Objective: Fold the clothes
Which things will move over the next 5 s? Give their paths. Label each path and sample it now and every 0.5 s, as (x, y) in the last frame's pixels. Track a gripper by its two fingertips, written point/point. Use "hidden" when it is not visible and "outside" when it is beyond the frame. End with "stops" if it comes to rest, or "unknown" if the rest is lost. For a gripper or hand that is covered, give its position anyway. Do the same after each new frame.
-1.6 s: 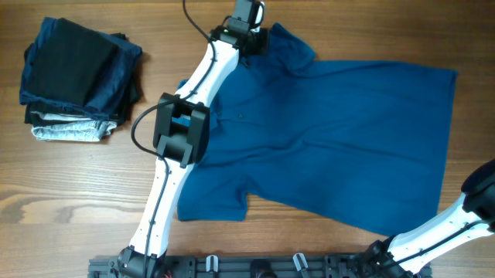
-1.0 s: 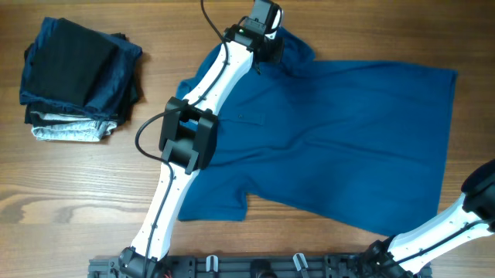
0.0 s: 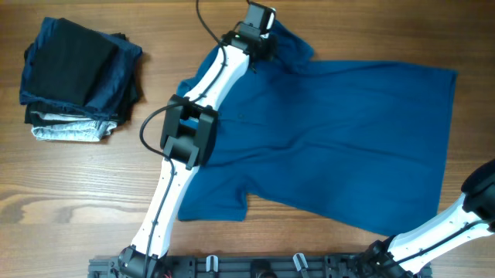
robot's left gripper: (265, 44)/(266, 44) (229, 19)/(232, 19) (165, 4)/outside (139, 52)/(182, 35) stops
robot's right gripper: outside outside outside outside outside (457, 101)/(469, 125) (444, 164)/(459, 201) (433, 178)/(439, 210) (439, 206)/(442, 228) (433, 205)/(433, 207) (431, 185)/(431, 186)

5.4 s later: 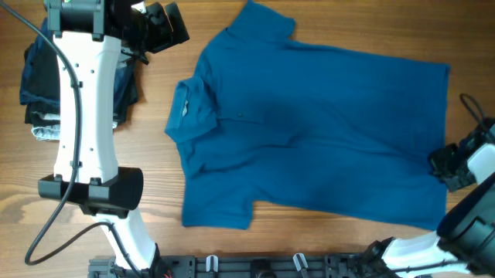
robot's left gripper: (140, 53)/(183, 36) (140, 53)/(183, 36) (140, 53)/(183, 36) (140, 53)/(183, 36) (140, 53)/(183, 36) (158, 51)/(167, 48) (179, 154)/(206, 149) (190, 223)/(211, 214) (199, 231)/(207, 226) (203, 224)/(203, 224) (187, 208)/(187, 208)
robot's right gripper: (437, 174)/(437, 174) (445, 152)/(457, 174) (454, 191)/(458, 219) (443, 197)/(447, 216) (445, 204)/(445, 204) (445, 204)/(445, 204) (445, 204)/(445, 205) (445, 204)/(445, 205) (445, 204)/(445, 205) (443, 206)/(443, 207) (448, 202)/(448, 203)

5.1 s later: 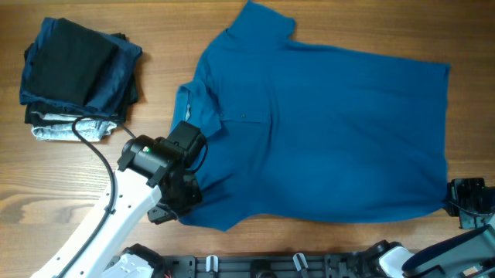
blue polo shirt: (311, 127) (312, 120) (310, 110) (309, 102) (309, 100) (309, 100) (309, 100) (309, 100) (309, 100) (308, 100) (300, 103)
robot's left gripper: (182, 212)/(182, 212) (199, 168)/(199, 168) (212, 115)/(212, 115) (214, 96)/(214, 96) (214, 95)/(214, 95) (214, 99)/(215, 99) (206, 81)/(213, 81) (196, 121)/(203, 119) (170, 137)/(181, 132) (177, 146)/(180, 145) (156, 149)/(162, 146)
robot's right gripper: (445, 204)/(445, 205) (455, 175)/(455, 175) (450, 160)/(451, 160) (443, 141)/(443, 142) (443, 138)/(443, 138) (442, 124)/(451, 137) (434, 109)/(448, 125) (417, 129)/(427, 142) (437, 137)/(449, 152) (450, 135)/(462, 150) (436, 123)/(451, 138)

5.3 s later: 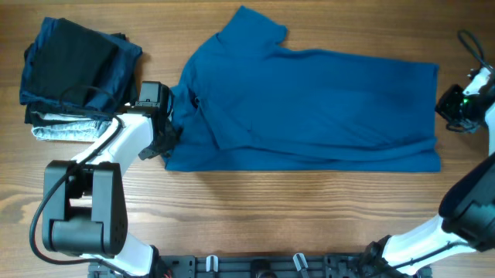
robot's left gripper: (155, 148)/(162, 145) (157, 147)/(161, 145) (157, 138)/(164, 135) (152, 101)/(162, 96) (110, 107)/(121, 96) (113, 111)/(126, 99) stops
robot's right gripper: (438, 109)/(439, 110) (429, 107)/(429, 107) (444, 85)/(450, 89) (319, 96)/(321, 95) (258, 148)/(274, 129) (255, 152)/(264, 131) (260, 132)/(265, 122) (282, 113)/(303, 95) (285, 144)/(304, 128) (297, 116)/(324, 98) (300, 145)/(317, 133)

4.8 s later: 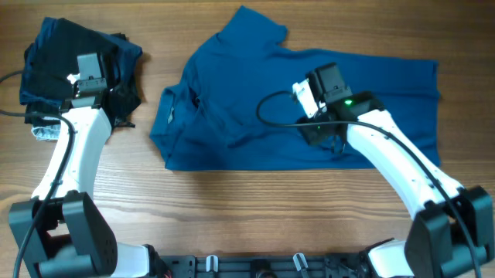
robot's right gripper: (303, 131)/(323, 118) (302, 133)/(310, 127) (307, 131)/(318, 123) (377, 146)/(388, 152) (385, 138)/(395, 146) (393, 104)/(407, 115) (410, 121)/(421, 136) (406, 99)/(415, 117) (420, 99)/(440, 105) (413, 106)/(433, 98) (413, 111)/(423, 125)

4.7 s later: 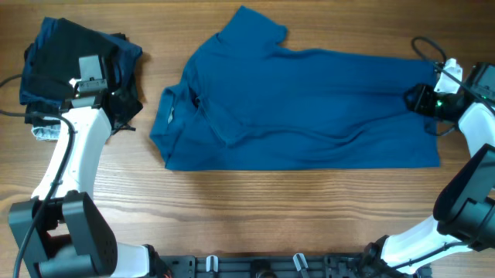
robot's left gripper: (117, 119)/(131, 106) (117, 121)/(131, 108) (117, 120)/(131, 108) (117, 120)/(131, 107) (124, 116)/(132, 108) (162, 123)/(171, 120) (188, 125)/(199, 125) (188, 122)/(199, 123) (196, 124)/(200, 124) (180, 114)/(192, 114) (198, 122)/(199, 122)
robot's right gripper: (404, 96)/(420, 101) (416, 111)/(425, 125) (409, 105)/(417, 120) (409, 116)/(410, 117) (419, 114)/(419, 114) (425, 113)/(425, 114) stops

